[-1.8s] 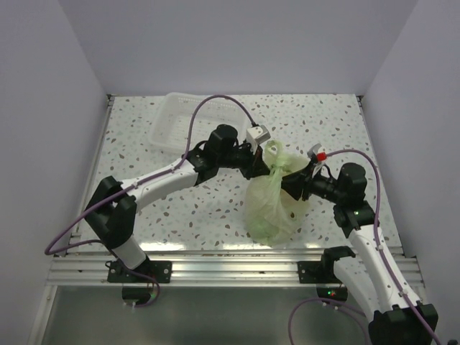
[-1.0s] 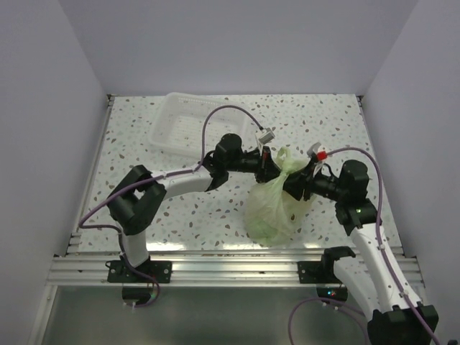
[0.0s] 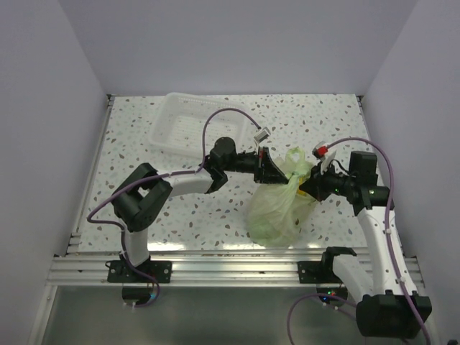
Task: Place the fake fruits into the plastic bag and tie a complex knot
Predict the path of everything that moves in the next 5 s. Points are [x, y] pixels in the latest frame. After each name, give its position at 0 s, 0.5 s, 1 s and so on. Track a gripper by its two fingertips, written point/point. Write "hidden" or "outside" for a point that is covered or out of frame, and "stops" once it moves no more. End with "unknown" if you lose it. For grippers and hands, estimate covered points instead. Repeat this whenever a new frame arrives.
robot's left gripper: [289, 181]/[289, 181] [288, 182]/[288, 182] [288, 183]/[288, 183] [291, 185]/[291, 185] [291, 181]/[291, 181] [291, 180]/[291, 180] [295, 187]/[295, 187] [293, 189]/[293, 189] stops
robot's right gripper: [300, 186]/[300, 186] [289, 181]/[290, 180] [285, 186]/[289, 179] [283, 185]/[288, 178] [285, 181]/[285, 181] [284, 183]/[284, 183] [283, 189]/[285, 182] [291, 194]/[302, 177] [301, 190]/[303, 187] [307, 189]/[310, 184] [308, 194]/[309, 193]

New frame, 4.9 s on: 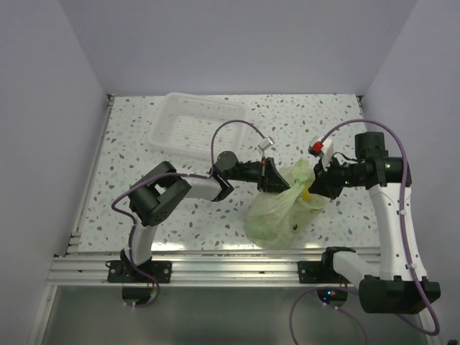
robot's left gripper: [293, 191]/[293, 192] [296, 194]/[296, 194] [301, 197]/[301, 197] stops
robot's right gripper: [309, 189]/[310, 189] [302, 195]/[304, 193] [294, 192]/[298, 186] [296, 197]/[300, 188] [306, 183]/[306, 182] [306, 196]/[306, 196] [300, 201]/[301, 196] [297, 204]/[299, 196] [296, 205]/[299, 195] [296, 200]/[298, 193] [299, 196]/[301, 188]

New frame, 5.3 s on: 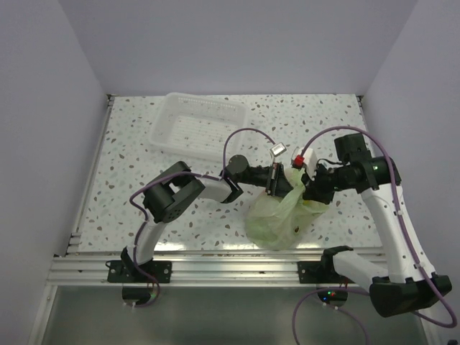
light green plastic bag with fake fruits: [284, 210] [282, 210] [282, 210] [282, 210] [281, 210] [281, 209] [282, 209] [282, 209] [283, 209] [285, 203] [283, 193]
robot's left gripper: [301, 199]/[301, 199] [301, 199]/[301, 199] [301, 198]/[301, 198] [301, 199]/[301, 199] [291, 188]/[291, 188] [300, 194]/[300, 194] [302, 195]/[302, 195] [303, 194]/[303, 194] [302, 195]/[302, 195] [307, 192]/[307, 192] [298, 164]/[298, 164]
robot's right gripper: [304, 196]/[304, 196] [301, 202]/[302, 197] [298, 198]/[299, 195] [298, 196]/[298, 196] [299, 197]/[299, 197] [298, 200]/[301, 192] [298, 200]/[301, 192] [297, 201]/[302, 190] [298, 196]/[300, 191] [302, 190]/[302, 189] [282, 163]/[282, 163]

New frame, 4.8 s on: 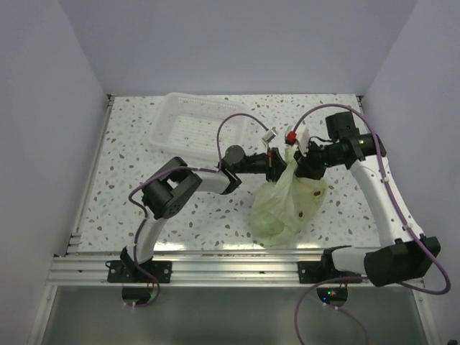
light green plastic bag with fake fruits: [287, 200] [279, 188] [275, 190] [274, 190] [273, 190] [274, 190] [274, 190] stops
robot's left gripper: [301, 177]/[301, 177] [298, 164]/[298, 164] [300, 179]/[300, 179] [299, 179]/[299, 179] [299, 179]/[299, 179] [299, 178]/[299, 178] [297, 180]/[297, 180] [283, 173]/[285, 177] [258, 159]/[260, 169] [266, 161]/[265, 170] [275, 174]/[273, 187]
robot's right gripper: [295, 175]/[295, 174] [272, 169]/[272, 169] [274, 186]/[277, 173] [290, 178]/[290, 176] [291, 179]/[296, 174] [288, 176]/[295, 169] [291, 175]/[291, 175] [281, 173]/[281, 173] [280, 174]/[280, 174] [275, 172]/[275, 172] [272, 174]/[272, 174]

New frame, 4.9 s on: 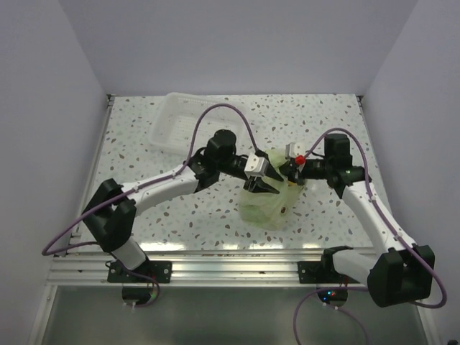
light green plastic bag with fake fruits: [272, 193] [270, 192] [270, 192] [270, 192] [270, 190] [275, 187] [283, 184] [279, 174] [277, 169] [253, 167] [257, 168]
robot's left gripper: [282, 179]/[279, 191] [252, 134]/[252, 146] [269, 144]/[265, 158] [277, 156]/[272, 167] [267, 161]/[267, 161] [250, 159]/[250, 159] [245, 158]/[245, 158] [239, 152]/[239, 152] [234, 146]/[234, 146] [208, 143]/[208, 143] [216, 147]/[216, 147]
robot's right gripper: [272, 173]/[272, 173] [273, 179]/[273, 179] [274, 180]/[274, 180] [274, 182]/[274, 182] [279, 177]/[279, 177] [293, 170]/[293, 170] [310, 161]/[310, 161] [315, 153]/[315, 153] [326, 151]/[326, 151] [355, 156]/[358, 155] [300, 171]/[311, 160]

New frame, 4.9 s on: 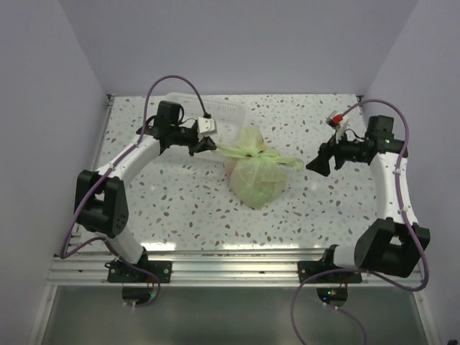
light green plastic bag with fake fruits: [257, 168] [257, 168] [258, 168] [258, 167] [259, 167] [266, 163] [273, 161] [283, 155] [293, 140] [293, 140] [290, 143]
robot's left gripper: [216, 147]/[216, 147] [217, 147]/[217, 147] [217, 147]/[217, 147] [222, 148]/[223, 152] [224, 149]/[224, 149] [226, 145]/[226, 145] [230, 144]/[230, 144] [239, 138]/[239, 138] [259, 109]/[259, 110] [249, 122]/[257, 134] [221, 88]/[239, 105]
robot's right gripper: [307, 166]/[318, 152] [296, 165]/[303, 161] [299, 158]/[300, 158] [299, 154]/[299, 154] [302, 153]/[302, 153] [315, 150]/[315, 150] [329, 150]/[329, 150] [339, 147]/[339, 147] [360, 113]/[360, 113] [332, 127]/[339, 126] [330, 114]/[355, 104]

